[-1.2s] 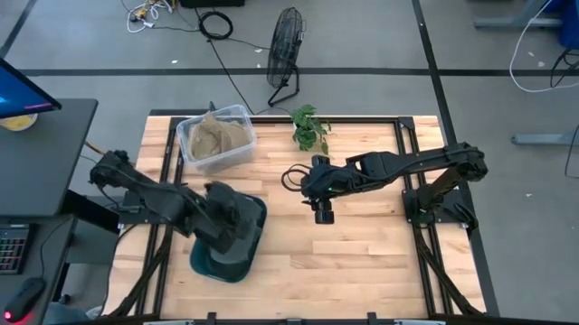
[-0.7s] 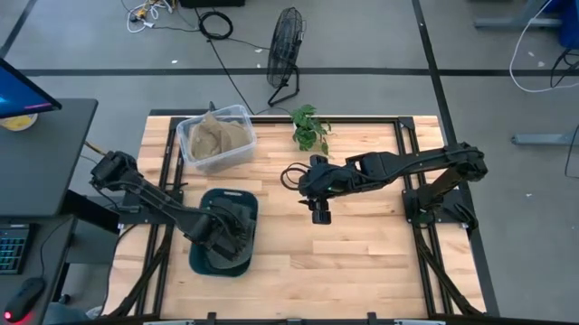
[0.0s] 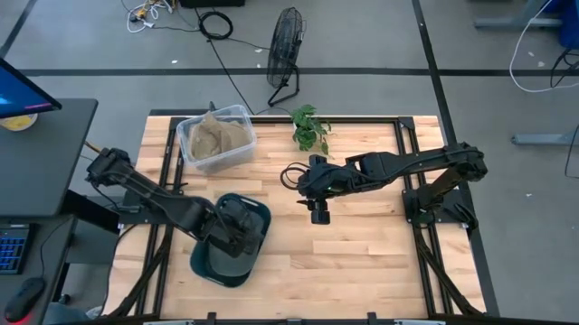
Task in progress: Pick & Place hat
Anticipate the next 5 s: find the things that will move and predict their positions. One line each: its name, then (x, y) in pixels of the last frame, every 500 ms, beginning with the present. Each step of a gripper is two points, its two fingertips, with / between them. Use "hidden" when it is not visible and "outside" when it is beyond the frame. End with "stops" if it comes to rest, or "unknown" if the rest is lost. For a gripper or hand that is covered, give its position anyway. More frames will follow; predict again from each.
dark green cap: (236, 244) (239, 245) (242, 246) (248, 249) stops
teal plastic basket: (231, 240) (234, 241) (237, 241) (244, 246) stops
robot's left gripper: (243, 233)/(250, 237) (233, 249)/(236, 250) (230, 252)/(231, 252) (242, 265)/(242, 265) (262, 251)/(262, 251) (251, 204)/(251, 204) (244, 195)/(244, 195) (239, 178)/(239, 178) (225, 169)/(225, 169) stops
robot's right gripper: (298, 202)/(298, 188) (298, 202)/(298, 188) (296, 208)/(296, 194) (298, 215)/(297, 200) (314, 208)/(312, 192) (375, 178)/(371, 165) (392, 176)/(388, 165) (415, 171)/(411, 161) (415, 172)/(411, 163) (408, 174)/(404, 165) (397, 183)/(394, 174)

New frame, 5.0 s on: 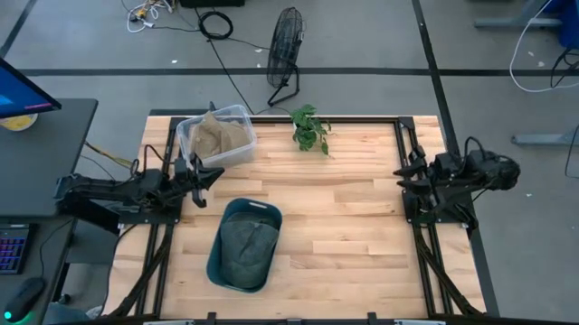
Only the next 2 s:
robot's left gripper: (225, 169)/(225, 170) (226, 173)/(226, 173) (230, 181)/(230, 181) stops
robot's right gripper: (397, 183)/(394, 174) (388, 195)/(384, 186) (379, 204)/(375, 195) (372, 210)/(368, 201) (368, 207)/(365, 199)

